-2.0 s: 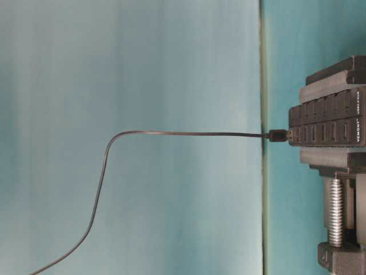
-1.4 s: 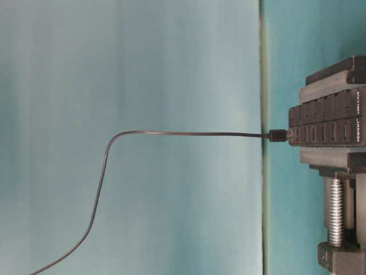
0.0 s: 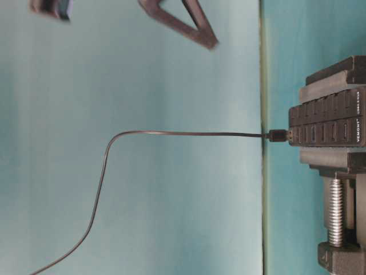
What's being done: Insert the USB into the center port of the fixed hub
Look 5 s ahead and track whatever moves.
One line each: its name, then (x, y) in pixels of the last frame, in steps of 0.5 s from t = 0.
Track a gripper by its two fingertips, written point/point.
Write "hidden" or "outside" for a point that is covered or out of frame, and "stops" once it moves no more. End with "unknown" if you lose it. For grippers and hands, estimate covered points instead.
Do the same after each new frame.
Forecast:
black USB plug: (280, 136) (280, 136) (280, 136) (280, 136) (280, 136) (280, 136) (280, 136) (280, 136) (280, 137) (269, 140) (243, 143)
robot's right gripper: (214, 46)/(213, 46) (229, 79)/(229, 79) (243, 101)/(243, 101) (256, 112)/(256, 112) (261, 120)/(261, 120) (269, 120)/(255, 116) (271, 137)/(248, 129) (277, 145)/(254, 137) (271, 142)/(266, 140) (268, 145)/(265, 143) (215, 147)/(213, 146)

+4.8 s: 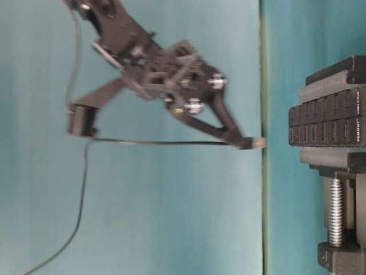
black USB plug: (251, 143) (228, 143) (211, 143) (222, 140) (235, 138) (250, 138) (267, 136) (284, 135) (296, 135) (298, 136) (298, 137)
robot's right gripper: (237, 147)/(235, 146) (194, 146)/(192, 145) (196, 144)/(195, 143) (209, 142)/(208, 141) (218, 139)/(216, 139) (244, 141)/(242, 140) (266, 140)/(263, 139) (280, 139)/(277, 139) (286, 137)/(283, 137) (290, 138)/(287, 137) (289, 143)/(286, 142)

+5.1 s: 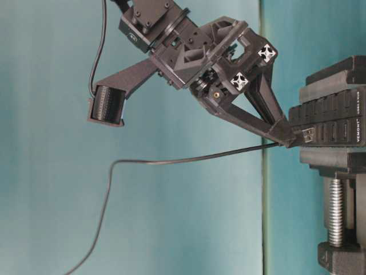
robot's right gripper: (288, 143)/(285, 143) (296, 134)/(293, 134) (305, 128)/(301, 128) (314, 124)/(311, 124) (314, 126)/(310, 126) (313, 129)/(309, 128) (330, 132)/(295, 130) (326, 132)/(294, 130) (277, 124)/(252, 122) (273, 121)/(248, 121) (275, 120)/(251, 119)

